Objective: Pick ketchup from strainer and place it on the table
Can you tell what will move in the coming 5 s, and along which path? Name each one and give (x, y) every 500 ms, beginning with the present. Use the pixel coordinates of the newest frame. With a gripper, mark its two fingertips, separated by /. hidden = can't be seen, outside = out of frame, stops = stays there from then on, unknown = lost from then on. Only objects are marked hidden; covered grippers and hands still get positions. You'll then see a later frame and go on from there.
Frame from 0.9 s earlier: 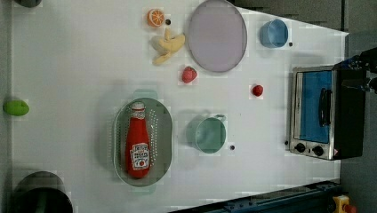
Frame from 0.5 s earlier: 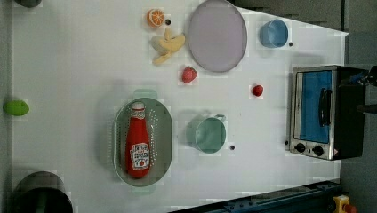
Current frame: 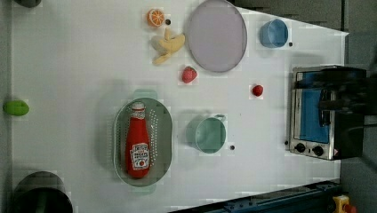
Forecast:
red ketchup bottle: (138, 142) (138, 142) (138, 142) (138, 142) (138, 142) (138, 142) (149, 138) (161, 134) (198, 102) (262, 67) (307, 80)
black robot gripper: (307, 86)/(320, 105) (214, 132)/(230, 140) (150, 156)/(168, 157) (134, 152)/(155, 153) (124, 151)/(149, 152) (125, 148)/(148, 149) (135, 145)/(159, 147) (147, 142)/(171, 145) (184, 108)/(208, 112) (252, 67)/(272, 78) (301, 77)/(318, 88)

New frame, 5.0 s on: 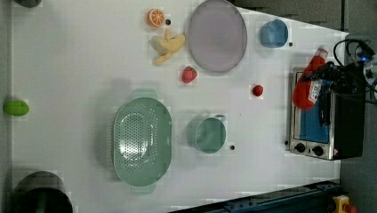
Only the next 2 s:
red ketchup bottle: (310, 81) (279, 101) (251, 108) (245, 108) (245, 108)
black robot gripper: (305, 78)/(322, 89) (271, 100)/(286, 108) (246, 105)/(262, 113) (270, 84)/(286, 96) (328, 49)/(343, 71)

